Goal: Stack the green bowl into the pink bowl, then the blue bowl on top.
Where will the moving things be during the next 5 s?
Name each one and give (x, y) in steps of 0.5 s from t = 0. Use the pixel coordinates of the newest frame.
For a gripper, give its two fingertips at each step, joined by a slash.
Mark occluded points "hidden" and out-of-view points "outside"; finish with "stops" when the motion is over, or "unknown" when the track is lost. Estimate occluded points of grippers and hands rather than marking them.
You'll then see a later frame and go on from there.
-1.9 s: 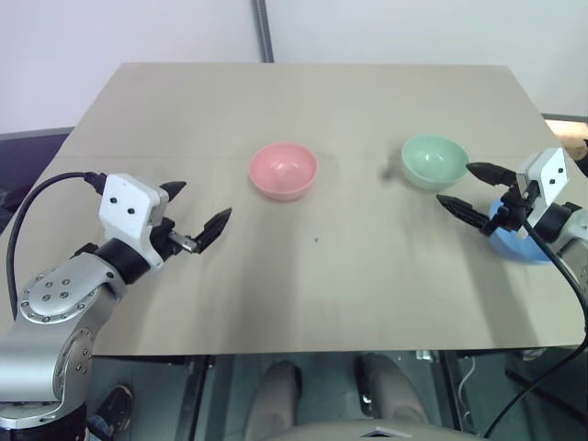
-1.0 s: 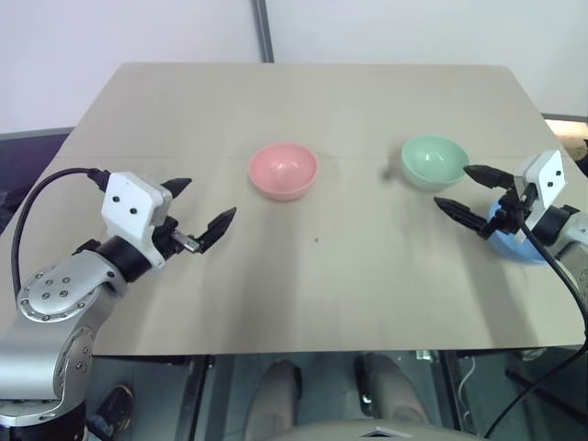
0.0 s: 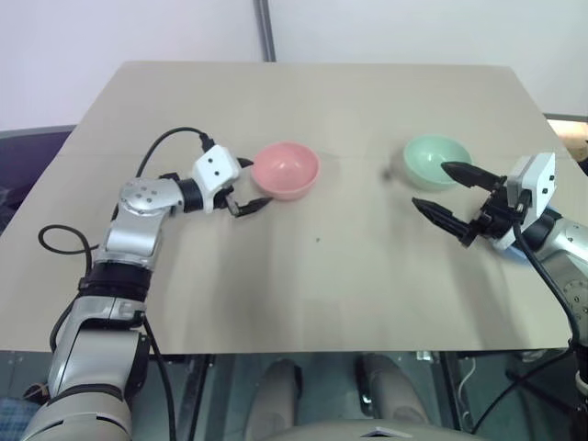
pink bowl: (284, 171) (288, 166) (289, 167) (289, 169) (332, 218) (318, 236) stops
green bowl: (435, 163) (435, 163) (435, 163) (435, 163) (435, 163) (435, 163) (435, 163) (435, 163) (434, 163) (432, 163) (402, 174)
left gripper: (254, 163)/(274, 198) (289, 161)/(298, 198) (300, 184)/(302, 216) (298, 187)/(303, 198) (322, 244)/(323, 257) (316, 256)/(302, 278) (289, 217)/(285, 244) (252, 186)/(259, 215) (228, 183)/(239, 213) (227, 192)/(236, 224) (230, 200)/(237, 232)
right gripper: (441, 164)/(412, 198) (433, 178)/(408, 215) (438, 177)/(410, 213) (438, 175)/(410, 210) (439, 174)/(411, 210) (440, 173)/(412, 209) (445, 169)/(416, 201) (445, 163)/(417, 193) (431, 161)/(411, 188) (418, 171)/(409, 188) (391, 195)/(388, 208)

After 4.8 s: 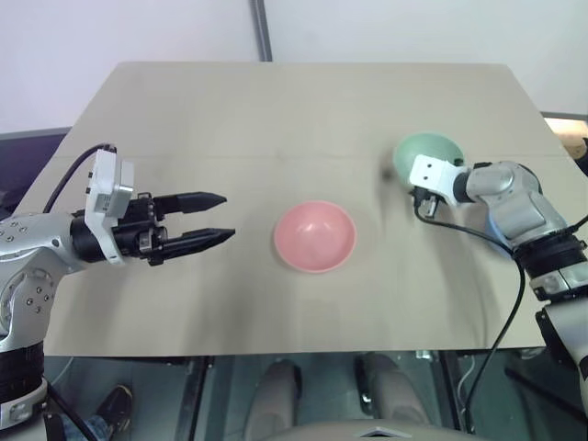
green bowl: (428, 163) (363, 192) (320, 218) (316, 229) stops
blue bowl: (528, 229) (528, 229) (528, 229) (528, 229) (528, 229) (519, 224) (472, 200) (426, 177) (369, 169) (326, 193) (319, 218)
left gripper: (227, 199)/(235, 231) (234, 201)/(241, 233) (240, 203)/(245, 236) (242, 204)/(246, 236) (247, 204)/(250, 236) stops
right gripper: (412, 179)/(408, 192) (359, 219)/(357, 232) (315, 238)/(320, 263) (325, 213)/(334, 257) (413, 195)/(411, 237) (487, 207)/(478, 244) (455, 198)/(441, 227) (423, 188)/(403, 210) (380, 191)/(355, 211) (333, 221)/(320, 238) (326, 218)/(328, 251)

